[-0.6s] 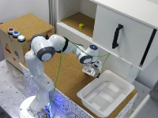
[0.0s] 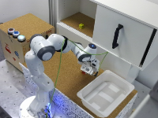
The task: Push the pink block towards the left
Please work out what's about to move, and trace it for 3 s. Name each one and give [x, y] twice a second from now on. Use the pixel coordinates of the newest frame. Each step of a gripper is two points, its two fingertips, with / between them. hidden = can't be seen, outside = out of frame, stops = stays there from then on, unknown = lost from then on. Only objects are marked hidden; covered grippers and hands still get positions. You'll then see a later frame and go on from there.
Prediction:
pink block: [84, 72] [81, 71] [78, 69] [75, 67] [71, 66] [67, 64] [62, 62]
gripper: [88, 70]/[88, 70] [85, 69]/[85, 69] [82, 67]/[82, 67] [78, 65]/[78, 65] [75, 64]/[75, 64] [71, 63]/[71, 63] [66, 60]/[66, 60]

